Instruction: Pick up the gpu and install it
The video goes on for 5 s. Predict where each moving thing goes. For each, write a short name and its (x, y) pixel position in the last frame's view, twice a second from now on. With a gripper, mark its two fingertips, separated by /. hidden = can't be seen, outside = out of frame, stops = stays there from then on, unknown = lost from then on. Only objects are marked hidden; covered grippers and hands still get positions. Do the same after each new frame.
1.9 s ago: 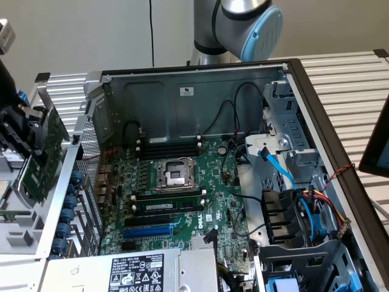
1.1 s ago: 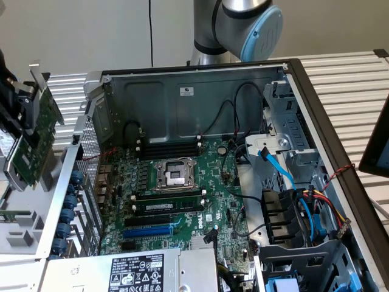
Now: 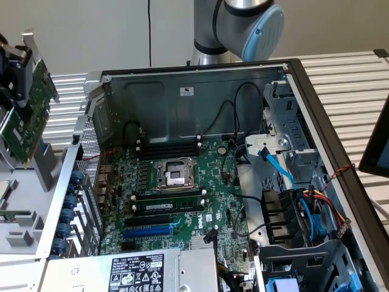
green graphics card with black fan: (26, 111) (25, 101) (26, 90) (28, 82) (29, 76) (32, 72) (41, 65) (53, 62) (67, 62) (83, 64) (99, 66)
gripper: (12, 135)/(1, 136) (10, 124)/outside (13, 111)/(1, 112) (18, 100)/(5, 101) (19, 96)/(5, 96) (21, 92)/(8, 92) (33, 84)/(19, 84) (48, 79)/(34, 78) (66, 75)/(52, 75) (84, 73)/(69, 72) (103, 71)/(89, 71)

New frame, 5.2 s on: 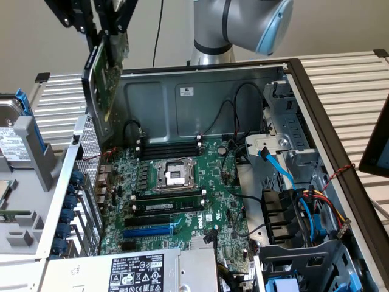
green graphics card with black fan: (106, 68) (121, 68) (136, 67) (150, 66) (152, 65) (154, 65) (156, 65) (155, 65) stops
gripper: (111, 71)/(96, 70) (130, 69)/(115, 68) (149, 67)/(135, 66) (163, 65)/(148, 65) (164, 65)/(149, 65) (173, 64)/(158, 64) (171, 64)/(156, 64) (169, 64)/(154, 65) (167, 65)/(152, 66) (165, 65)/(150, 67) (164, 66)/(149, 68)

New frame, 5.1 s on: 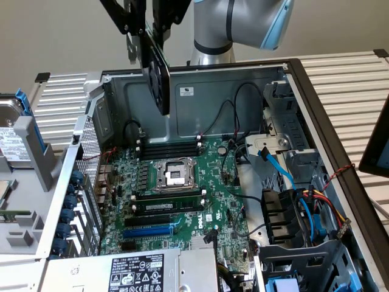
green graphics card with black fan: (152, 64) (151, 62) (151, 61) (150, 59) (150, 57) (148, 55) (146, 52) (144, 49) (143, 49) stops
gripper: (163, 66)/(148, 68) (162, 66)/(147, 69) (162, 67)/(148, 70) (166, 66)/(152, 70) (166, 64)/(153, 69) (165, 59)/(153, 65) (163, 57)/(151, 63) (160, 58)/(149, 65) (157, 59)/(147, 66) stops

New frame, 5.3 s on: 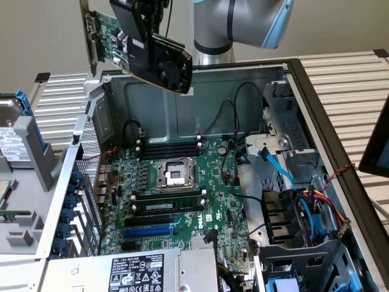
green graphics card with black fan: (139, 50) (139, 52) (139, 54) (139, 56) (142, 56) (144, 57) (146, 59) (148, 62) (149, 65) (150, 71) (150, 78)
gripper: (156, 61)/(149, 68) (155, 61)/(149, 69) (155, 63)/(150, 70) (156, 63)/(152, 71) (157, 63)/(154, 70) (162, 62)/(159, 70) (167, 62)/(165, 70) (167, 65)/(166, 72) (170, 68)/(170, 76) (173, 73)/(173, 81) (173, 81)/(173, 89)

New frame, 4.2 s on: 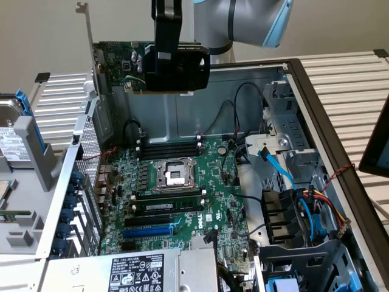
green graphics card with black fan: (150, 66) (150, 73) (150, 80) (150, 86) (149, 89) (147, 95) (147, 102) (148, 110) (149, 119) (149, 129) (148, 137)
gripper: (173, 69)/(172, 77) (173, 77)/(173, 84) (173, 83)/(173, 91) (173, 87)/(172, 95) (170, 90)/(170, 98) (168, 97)/(168, 104) (169, 104)/(169, 111) (170, 111)/(170, 118) (171, 118)/(171, 125) (171, 129)/(171, 137) (171, 139)/(171, 147)

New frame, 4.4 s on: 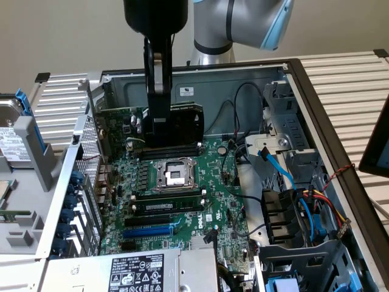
green graphics card with black fan: (149, 127) (148, 135) (147, 143) (146, 151) (145, 159) (144, 162) (144, 164) (144, 167) (143, 170) (140, 173) (140, 176)
gripper: (171, 127)/(171, 134) (171, 137)/(171, 145) (171, 147)/(170, 155) (168, 154)/(167, 162) (165, 159)/(164, 168) (165, 162)/(164, 171) (165, 164)/(164, 172) (165, 168)/(164, 176) (162, 172)/(160, 181) (160, 176)/(158, 184) (160, 179)/(159, 187)

